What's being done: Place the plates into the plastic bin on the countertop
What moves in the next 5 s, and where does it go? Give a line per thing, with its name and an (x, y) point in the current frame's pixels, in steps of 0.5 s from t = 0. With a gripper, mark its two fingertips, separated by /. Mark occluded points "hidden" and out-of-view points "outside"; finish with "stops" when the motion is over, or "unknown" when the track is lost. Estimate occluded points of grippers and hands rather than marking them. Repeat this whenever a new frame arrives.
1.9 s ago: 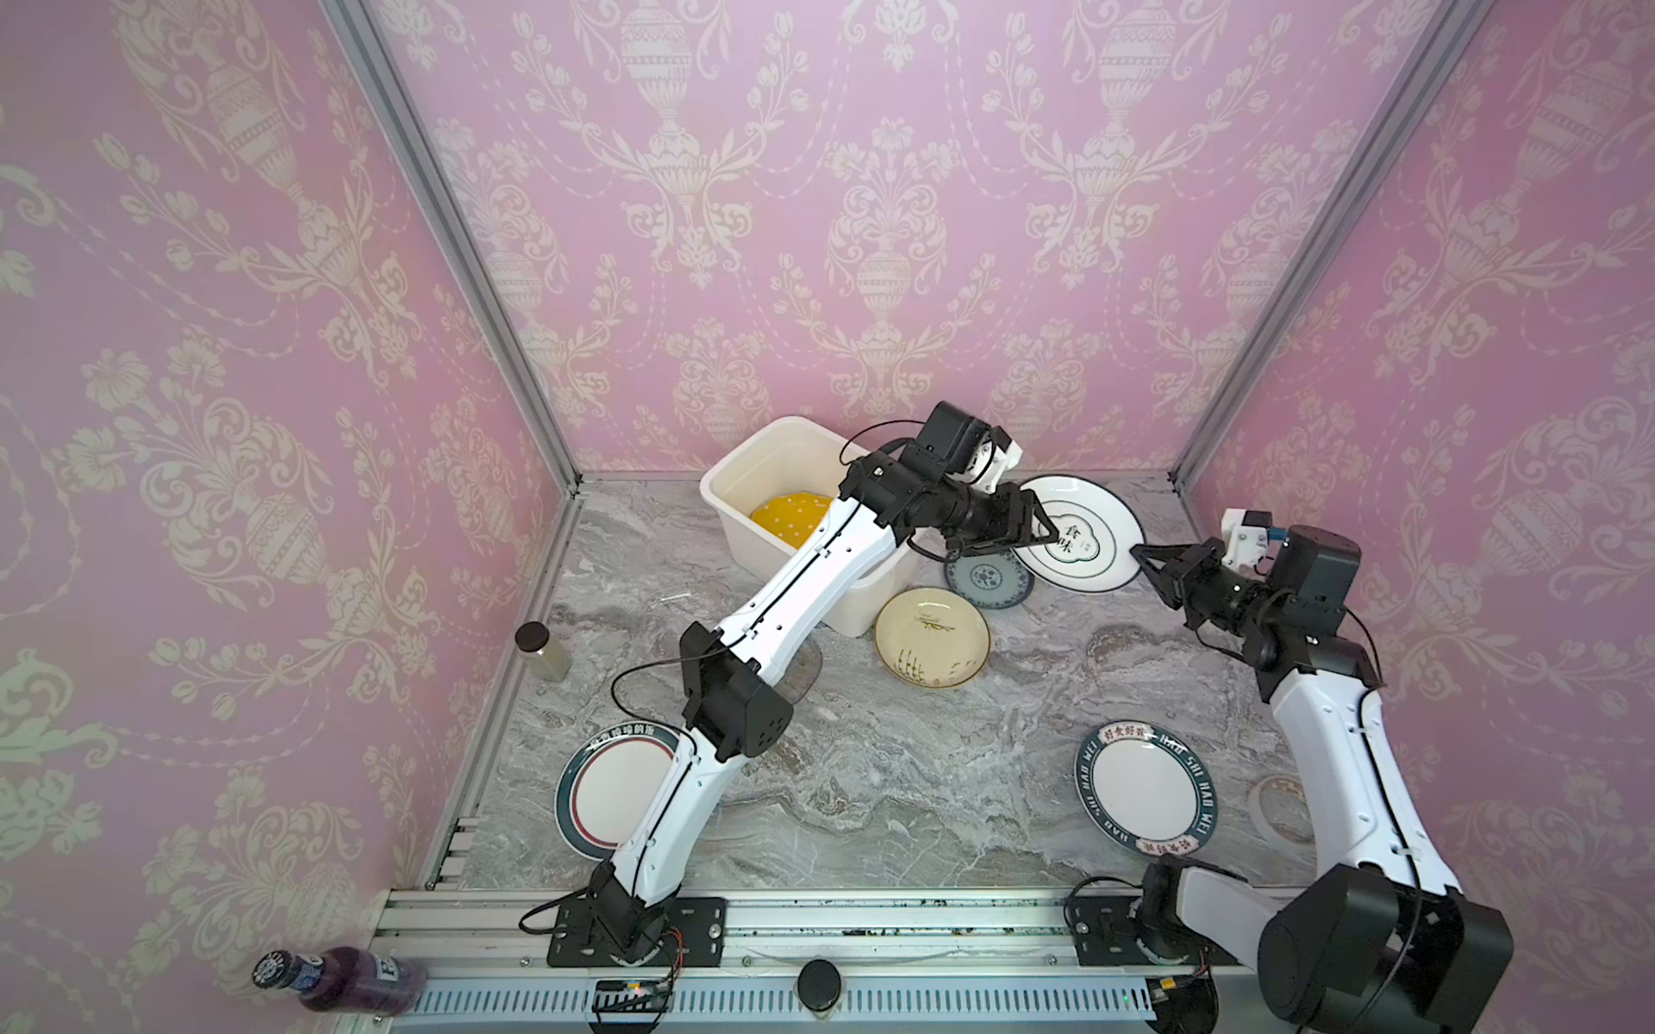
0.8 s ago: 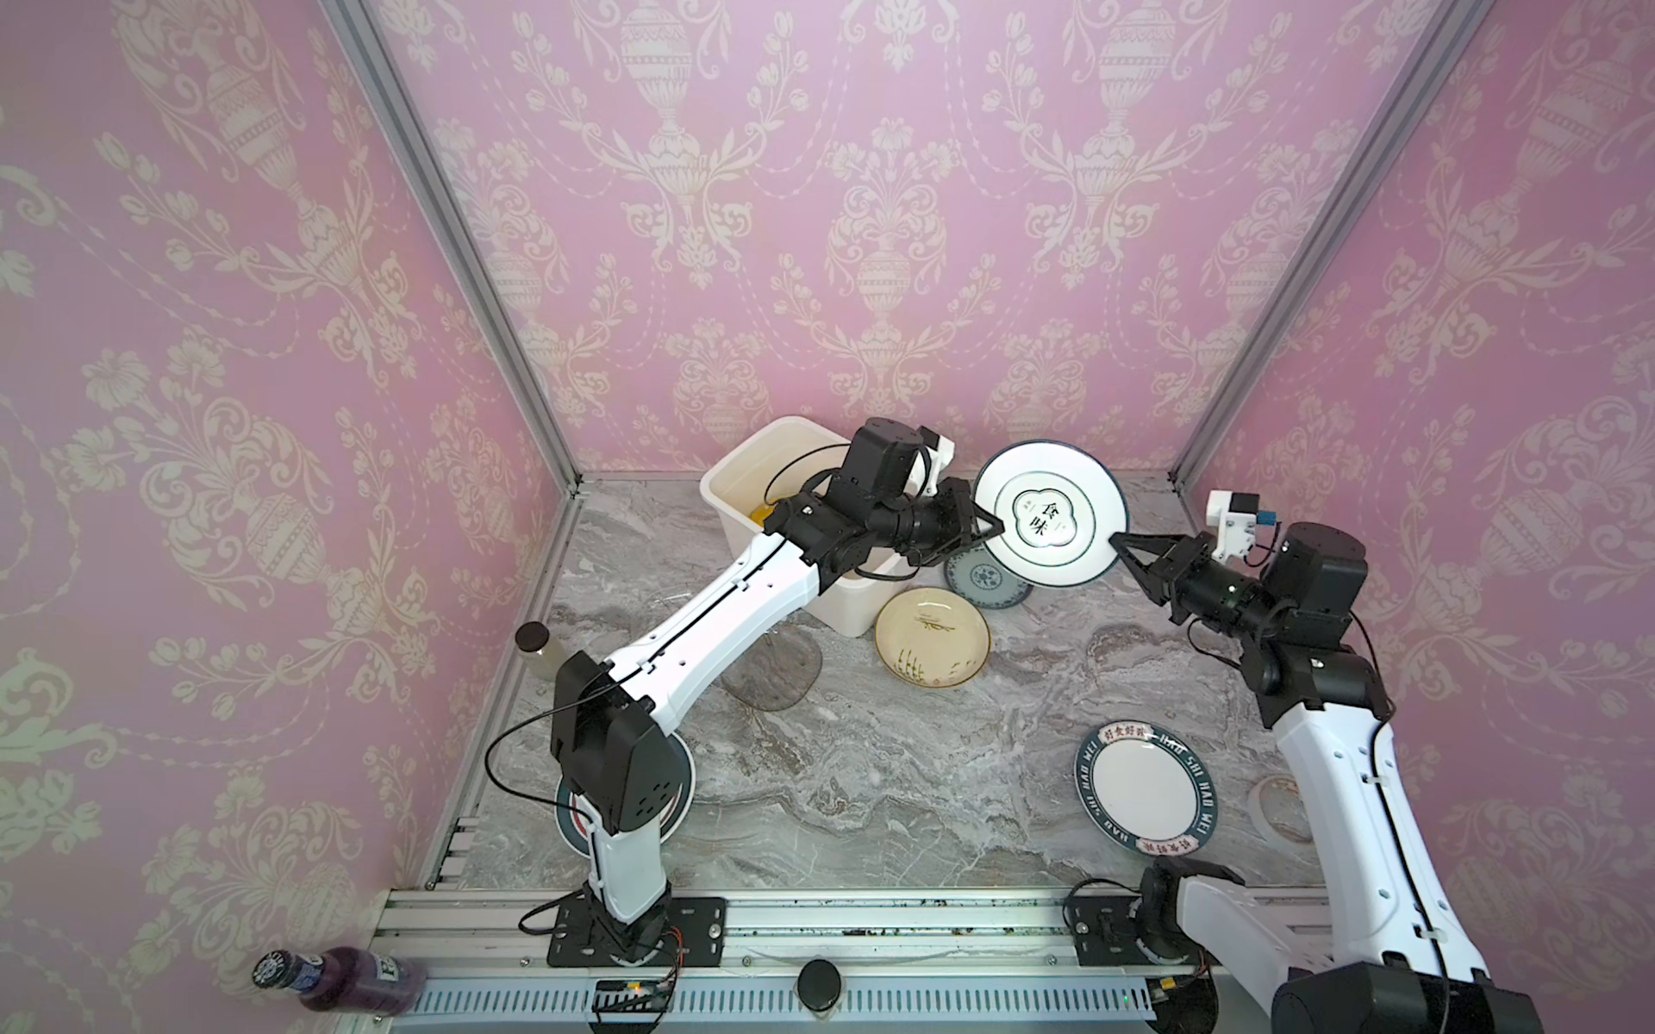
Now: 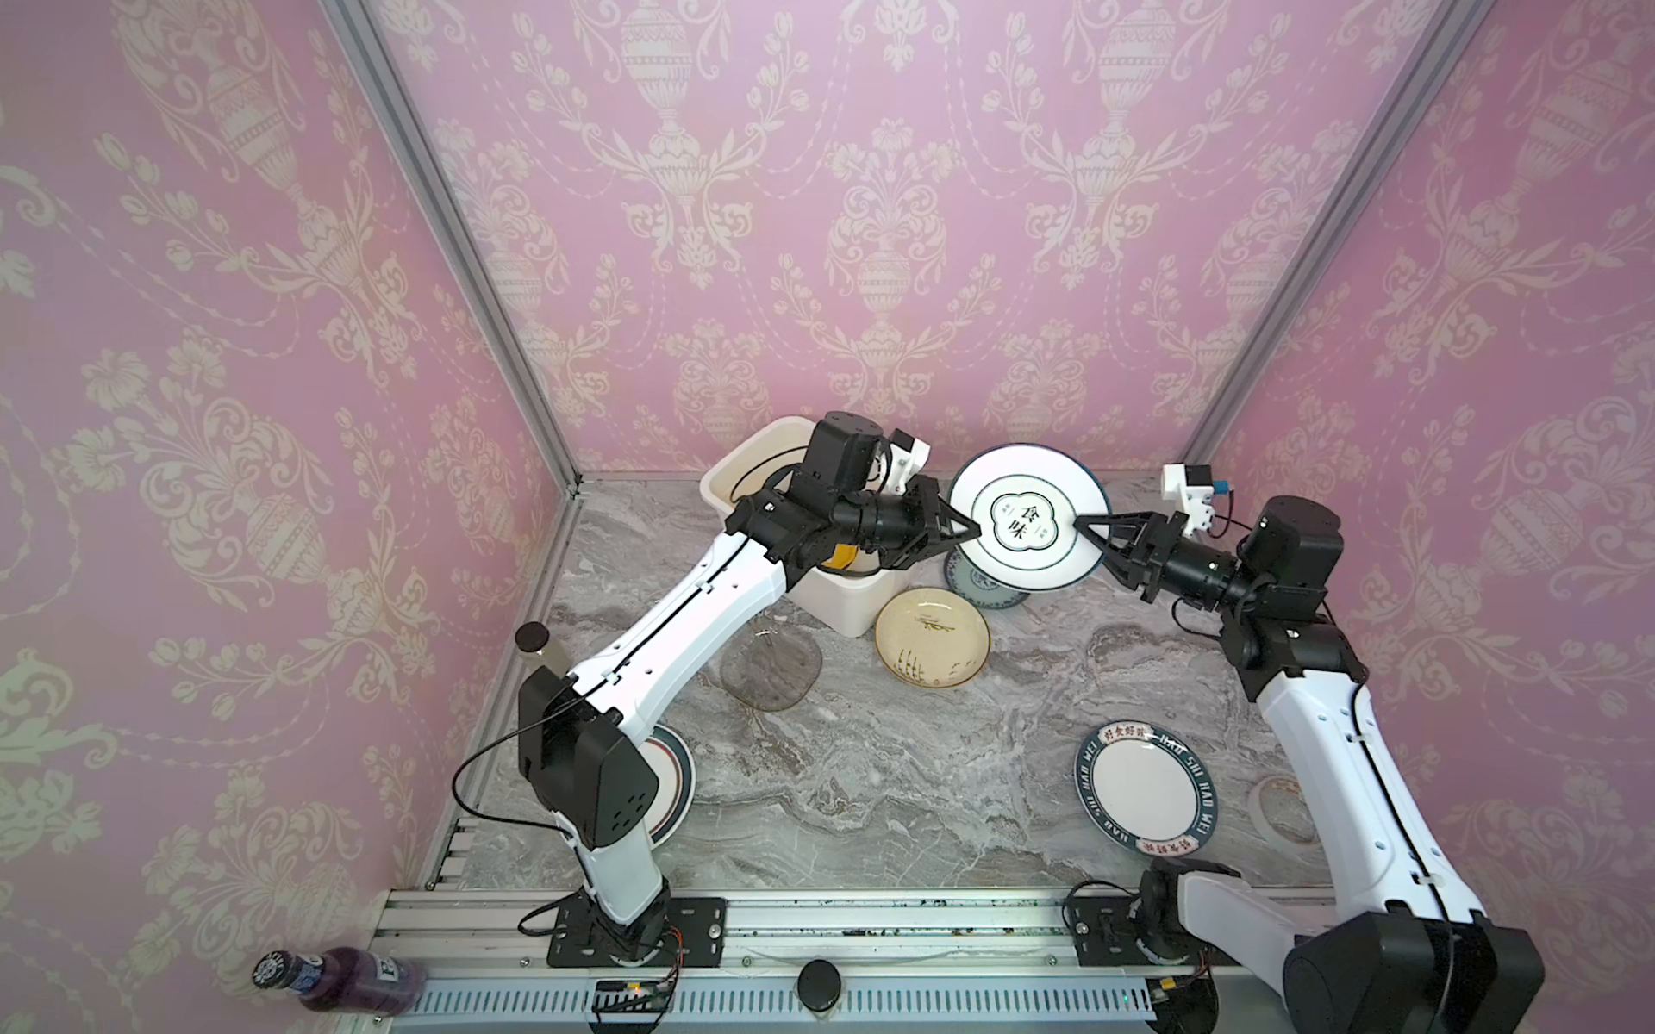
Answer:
white plate with thin black rim: (1027, 517) (1022, 517) (971, 510) (897, 496) (825, 489) (818, 496) (812, 508) (808, 519) (807, 527) stops
robot's left gripper: (976, 533)/(979, 532) (971, 536)/(975, 533) (849, 513)/(901, 489) (746, 510)/(811, 495) (742, 515)/(807, 501) (740, 512)/(803, 496) (727, 509)/(789, 491) (722, 508)/(783, 489) (717, 508)/(779, 488) (710, 504)/(773, 484) (703, 503)/(765, 482)
robot's right gripper: (1075, 520)/(1075, 527) (1065, 520)/(1065, 522) (1046, 510)/(1048, 513) (919, 488)/(920, 491) (855, 494)/(856, 497) (825, 492)/(826, 495) (825, 509)/(826, 512) (818, 509)/(828, 528) (817, 505)/(837, 538) (820, 485)/(845, 525) (816, 498)/(842, 537)

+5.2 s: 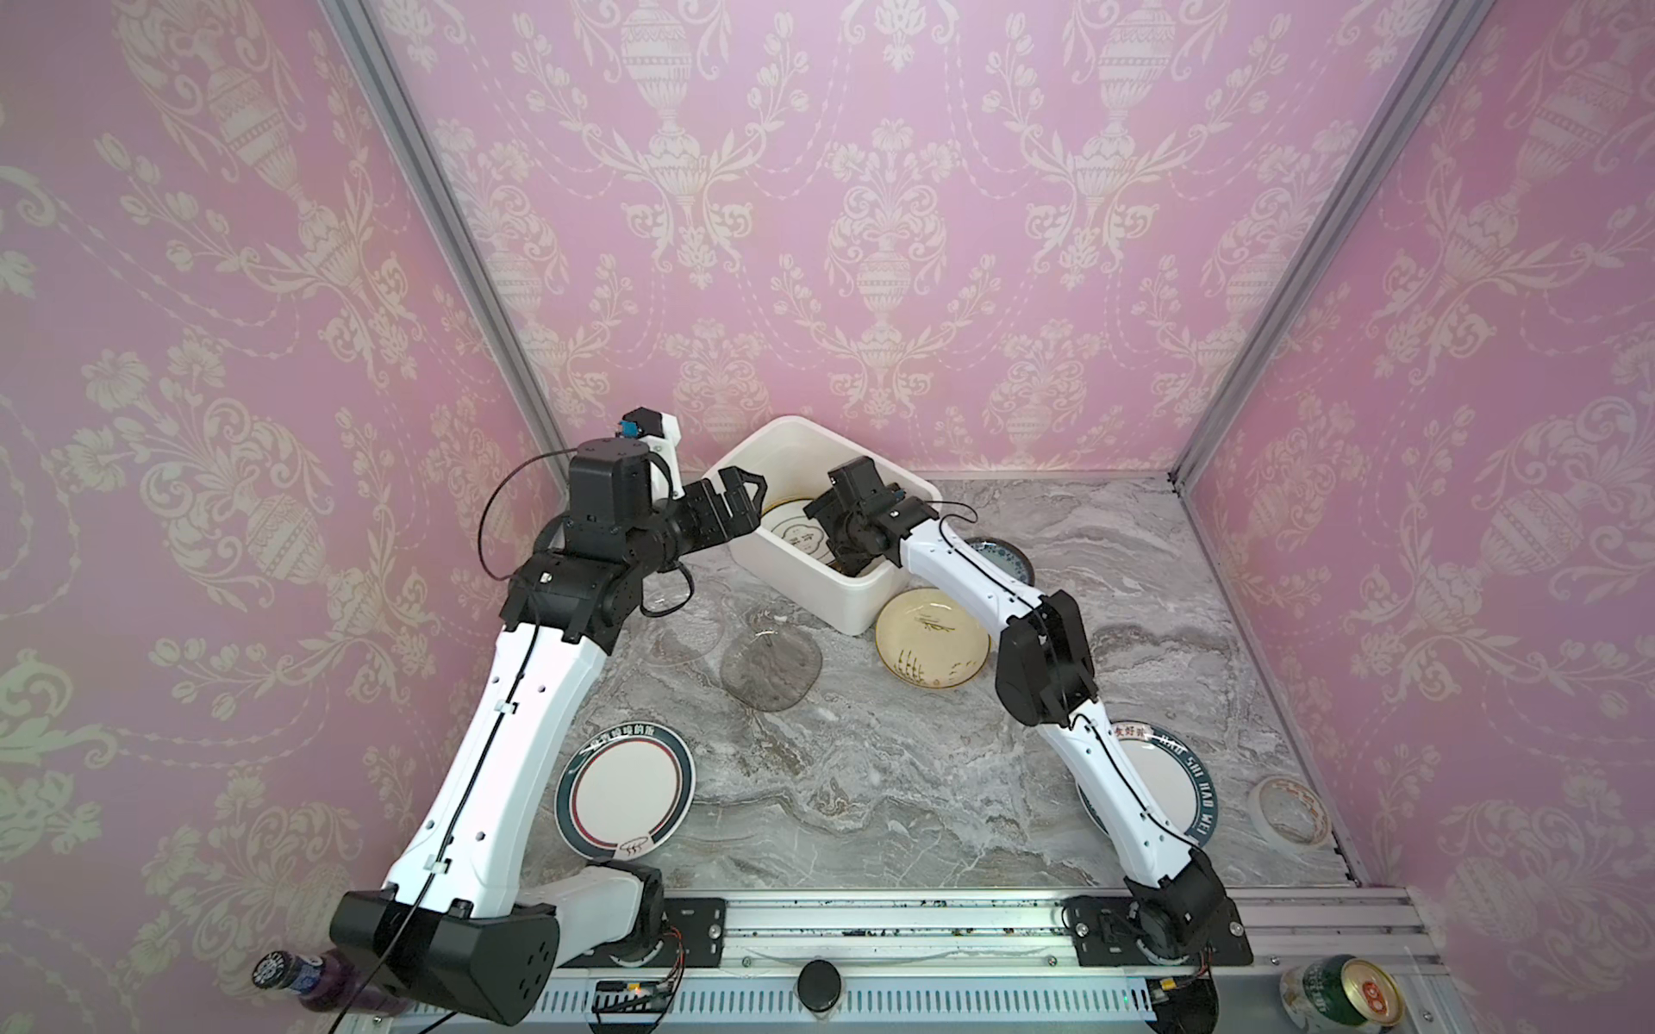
plate with lettered green rim: (1146, 788) (1146, 788) (1146, 788) (1146, 788) (1146, 788) (1146, 788) (1146, 788) (1146, 788) (1146, 788) (1136, 781) (1101, 764)
robot's left gripper: (700, 505)/(762, 483) (699, 506)/(760, 483) (692, 504)/(753, 478) (695, 509)/(755, 482) (831, 585)/(895, 575) (943, 675)/(1013, 682) (998, 730)/(1063, 734) (1031, 748)/(1091, 742) (1041, 744)/(1099, 737) (1038, 746)/(1097, 740) (1020, 739)/(1075, 732)
robot's right gripper: (812, 510)/(839, 551) (811, 511)/(842, 556) (824, 494)/(858, 540) (829, 416)/(872, 460) (993, 484)/(1043, 519) (1134, 660)/(1194, 713) (1163, 728)/(1223, 791) (1181, 748)/(1234, 817) (1189, 753)/(1233, 824) (1177, 749)/(1206, 821) (1135, 710)/(1169, 773)

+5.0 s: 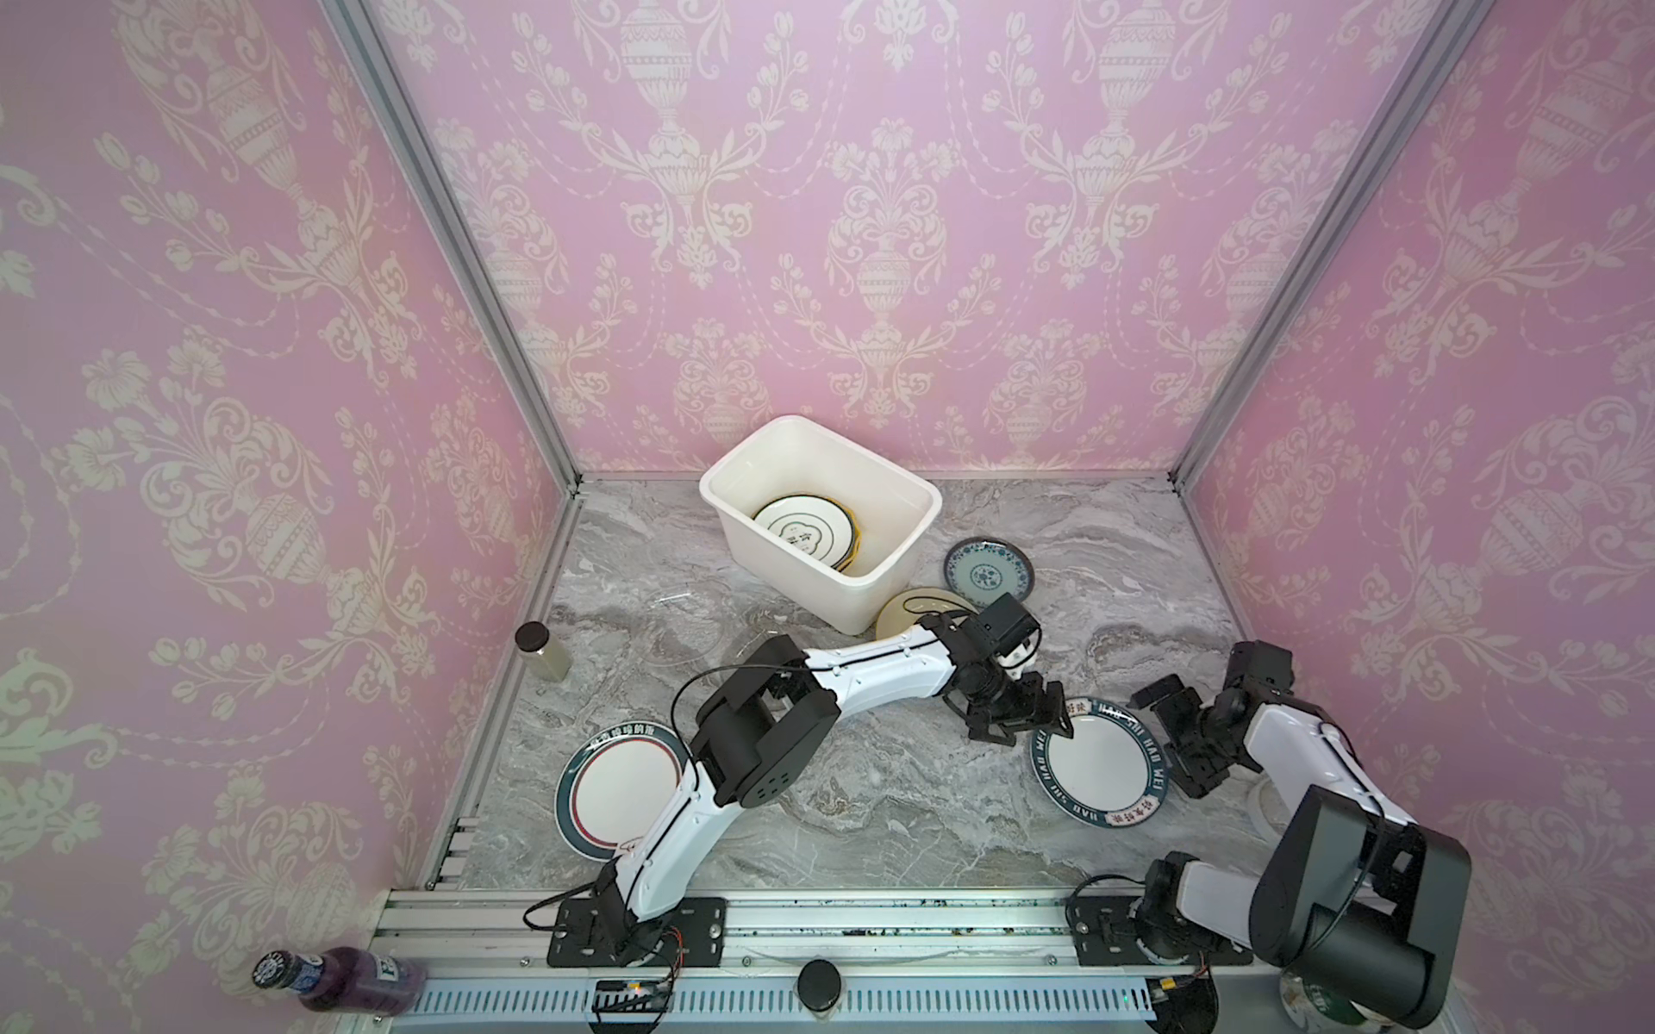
plate with lettered green rim: (1099, 763) (1074, 757) (1058, 754) (1054, 750) (1047, 708) (948, 549) (906, 555) (913, 534) (910, 527) (900, 515) (863, 468)
robot's left gripper: (1015, 740)/(1070, 732) (1001, 745)/(1044, 731) (1008, 746)/(1032, 736) (1014, 743)/(1018, 740) (1004, 723)/(1008, 722) (886, 541)/(889, 539) (859, 564)/(861, 561) (867, 544)/(868, 540) (866, 540)/(868, 537) (848, 547)/(866, 513) (741, 525)/(769, 484)
robot's right gripper: (1130, 707)/(1165, 769) (1097, 704)/(1137, 760) (1078, 710)/(1115, 762) (1076, 712)/(1112, 764) (1106, 620)/(1144, 670) (1100, 449)/(1123, 495) (985, 499)/(1010, 536) (946, 505)/(959, 530) (938, 503)/(940, 508) (939, 502)/(940, 504) (916, 444)/(918, 447)

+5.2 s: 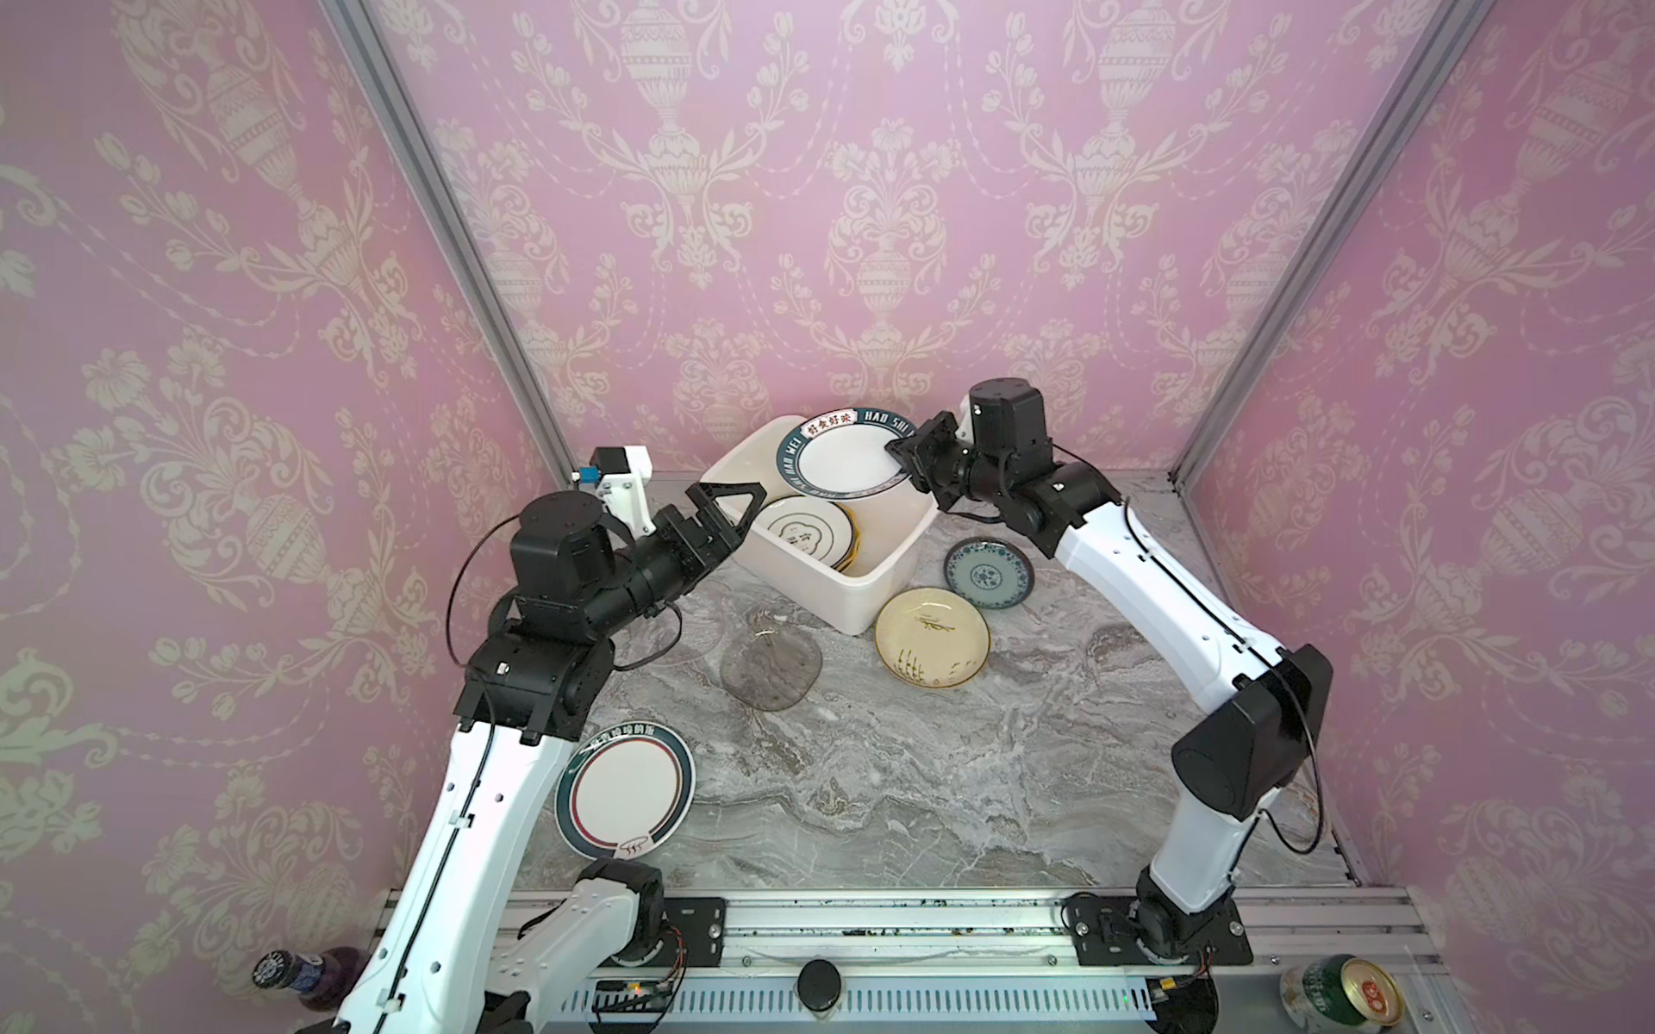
plate with lettered green rim: (851, 452) (812, 455) (809, 487) (807, 515) (806, 521) stops
robot's left gripper: (724, 530)/(761, 491) (699, 540)/(749, 513) (693, 542)/(751, 521) (695, 548)/(755, 527) (695, 545)/(755, 523) (688, 549)/(749, 527) (688, 549)/(748, 525) (694, 542)/(752, 515) (693, 540)/(751, 513) (678, 540)/(737, 513) (653, 561)/(717, 527)
robot's right gripper: (888, 445)/(890, 448) (850, 449)/(851, 452) (850, 488)/(852, 491) (840, 506)/(841, 509) (834, 503)/(837, 511) (835, 502)/(850, 531) (828, 511)/(847, 544) (813, 514)/(834, 550) (818, 501)/(842, 540) (819, 487)/(843, 527) (800, 473)/(829, 507)

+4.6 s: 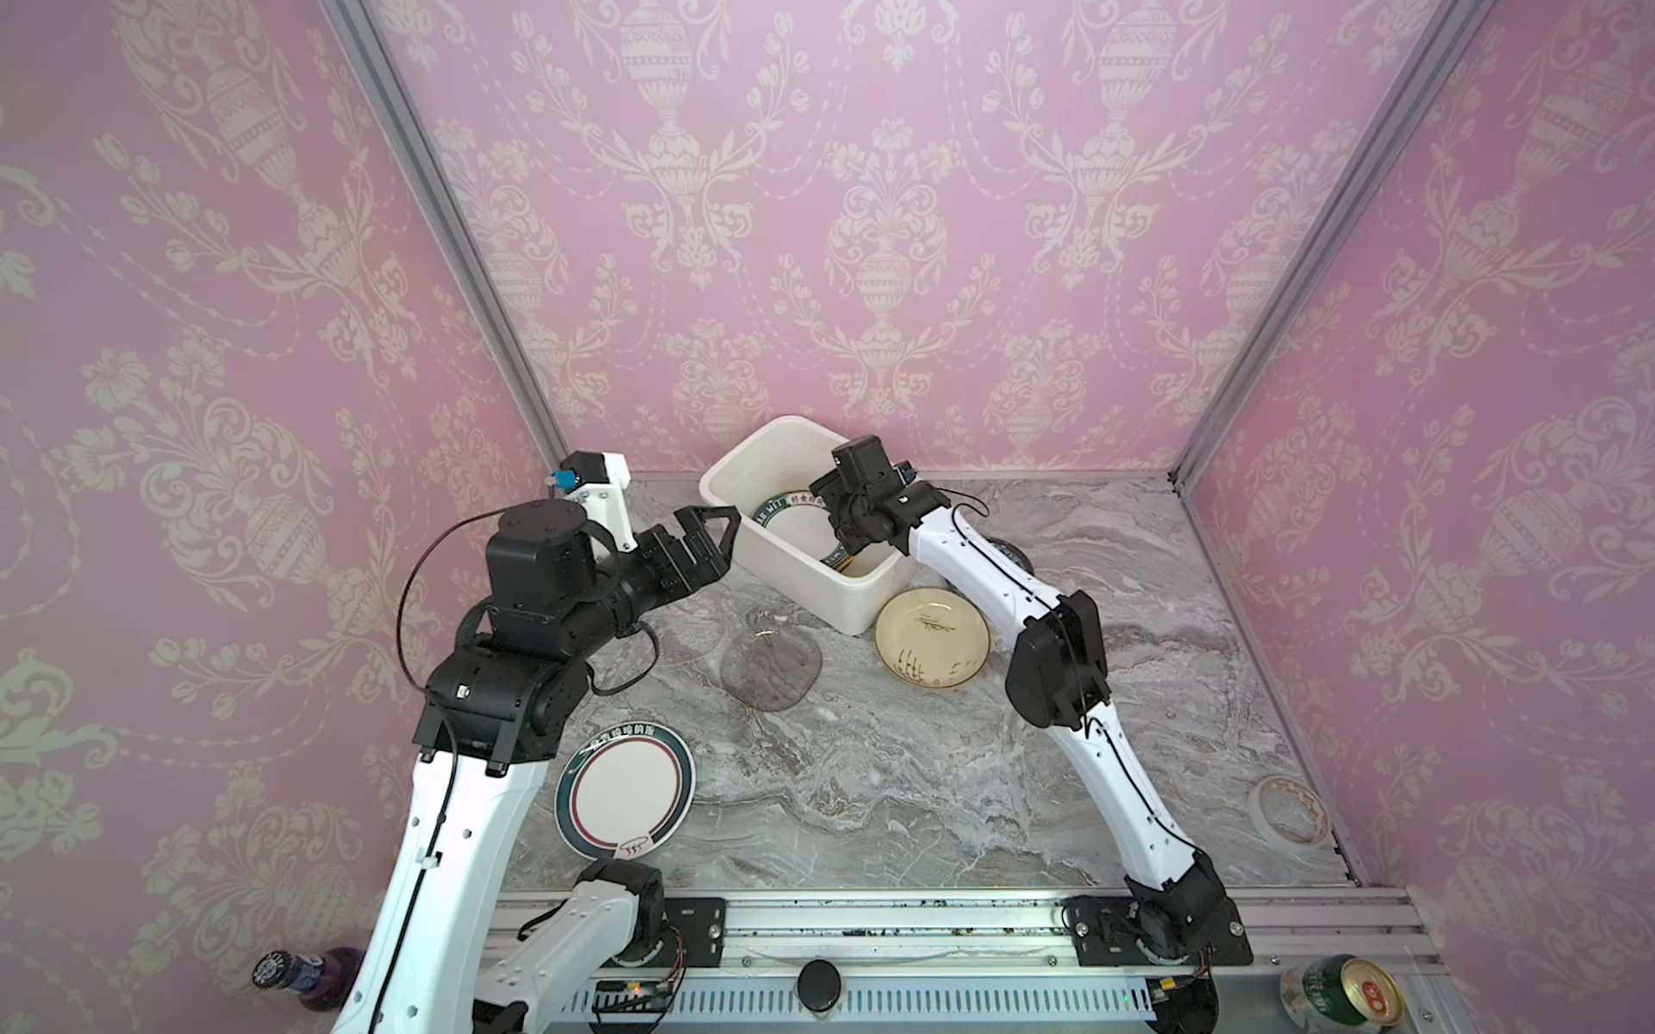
plate with green and red rim: (626, 788) (626, 788) (626, 788) (626, 788) (626, 788) (626, 788) (627, 787) (632, 784) (635, 782) (641, 767) (665, 716)
robot's left gripper: (676, 542)/(736, 514) (634, 577)/(702, 539) (595, 728)/(664, 668) (550, 810)/(601, 734) (552, 807)/(584, 730) (551, 820)/(581, 745) (553, 839)/(581, 764) (573, 834)/(594, 760) (575, 832)/(595, 758) (580, 826)/(597, 752) (589, 758)/(597, 688)
robot's right gripper: (819, 487)/(842, 526) (796, 462)/(828, 493) (728, 560)/(766, 558) (687, 712)/(725, 700) (659, 741)/(700, 735) (659, 745)/(703, 741) (653, 751)/(695, 748) (648, 758)/(688, 757) (662, 760)/(680, 761) (670, 754)/(673, 754) (702, 695)/(705, 696)

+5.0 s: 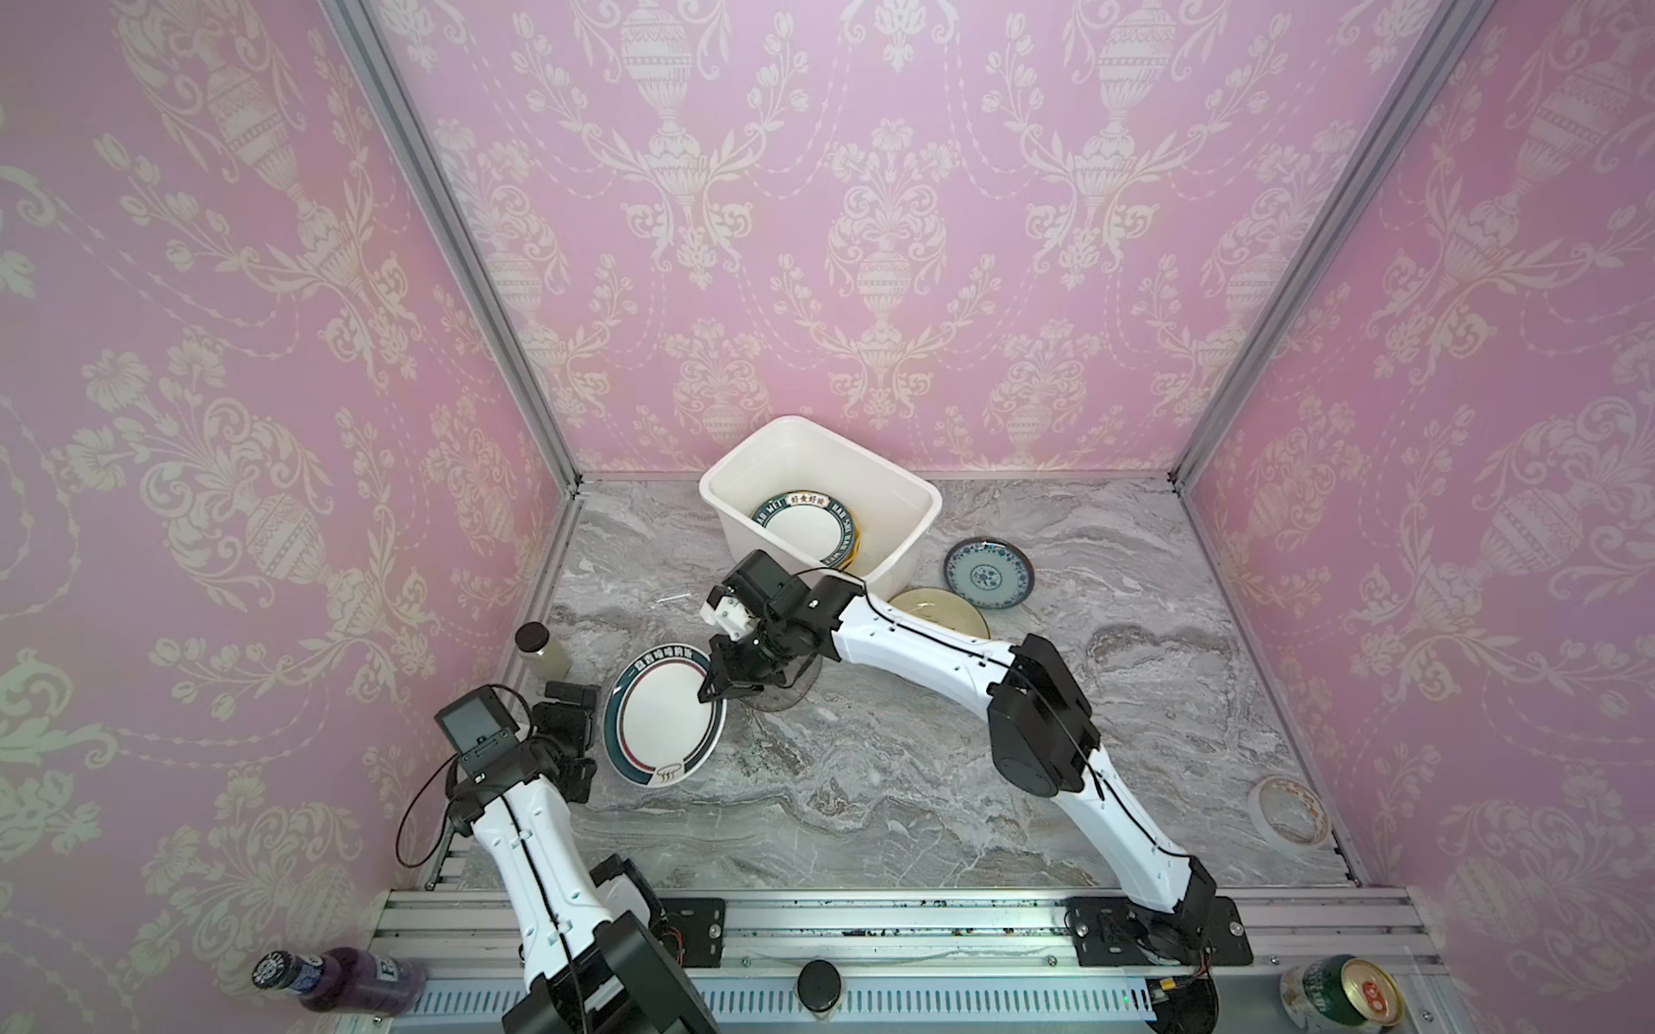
plate with green and red rim: (665, 716) (732, 623) (802, 527) (838, 455) (825, 474) (814, 493) (808, 507) (805, 517) stops
robot's left gripper: (589, 758)/(597, 688) (589, 653)/(601, 593) (678, 533)/(729, 501) (705, 503)/(775, 506) (731, 503)/(797, 512) (736, 513)/(801, 523) (739, 524)/(802, 533) (740, 531)/(803, 540) (736, 533)/(799, 541) (708, 527)/(777, 534) (701, 532)/(772, 538)
robot's right gripper: (702, 696)/(705, 696) (768, 610)/(771, 611) (839, 525)/(841, 527) (866, 467)/(868, 469) (852, 491)/(853, 493) (830, 502)/(831, 505) (821, 514)/(823, 517) (812, 517)/(818, 527) (806, 507)/(827, 541) (810, 502)/(841, 548) (811, 508)/(844, 553)

